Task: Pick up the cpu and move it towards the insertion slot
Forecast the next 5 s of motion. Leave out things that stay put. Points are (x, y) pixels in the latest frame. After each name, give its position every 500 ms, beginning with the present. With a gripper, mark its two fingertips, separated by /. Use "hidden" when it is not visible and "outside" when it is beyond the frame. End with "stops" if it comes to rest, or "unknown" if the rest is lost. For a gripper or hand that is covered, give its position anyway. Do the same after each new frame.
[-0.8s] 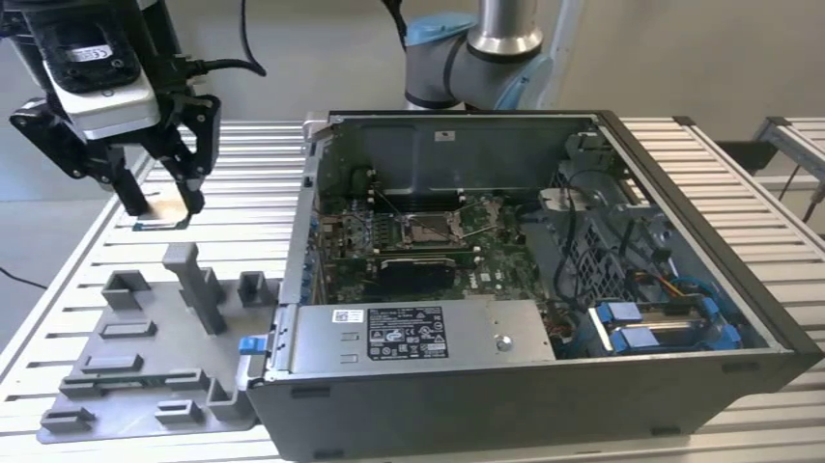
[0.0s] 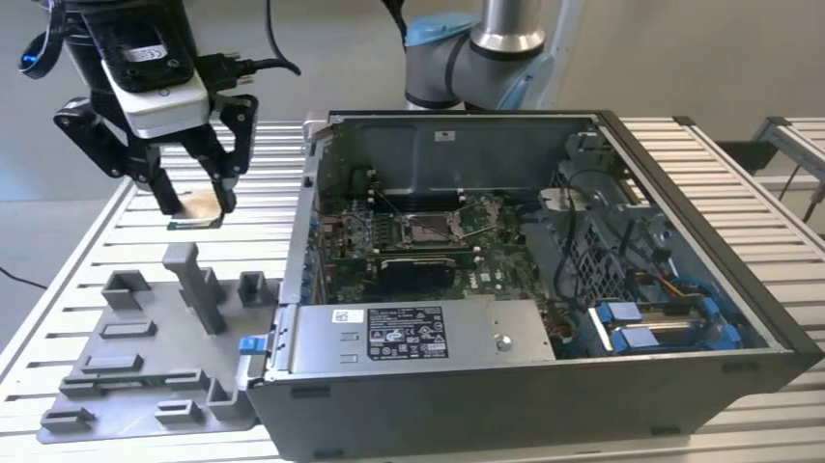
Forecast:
square CPU chip: (197, 211) (228, 209) (253, 208) (278, 207) (307, 205) (334, 204) (359, 203) (384, 202) (411, 202) (435, 200) (456, 199)
gripper: (198, 209)/(198, 209) (224, 208)/(224, 208) (250, 207)/(250, 207) (275, 207)/(275, 207) (301, 206)/(301, 206) (326, 206)/(326, 206) (351, 205)/(351, 205) (375, 204)/(375, 204) (400, 204)/(400, 204) (424, 203)/(424, 203) (447, 202)/(447, 202)

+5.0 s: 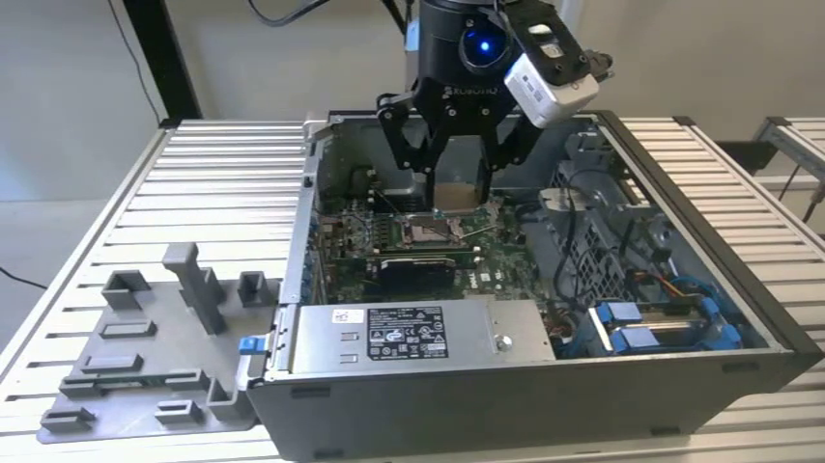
square CPU chip: (456, 199) (456, 198) (454, 194) (450, 181) (447, 170) (443, 156) (440, 145) (437, 136) (437, 133) stops
gripper: (447, 202)/(447, 202) (450, 202)/(450, 202) (449, 199)/(449, 199) (446, 188)/(446, 188) (443, 175)/(443, 175) (439, 162)/(439, 162) (436, 151)/(436, 151) (432, 141)/(432, 141) (429, 132)/(429, 132) stops

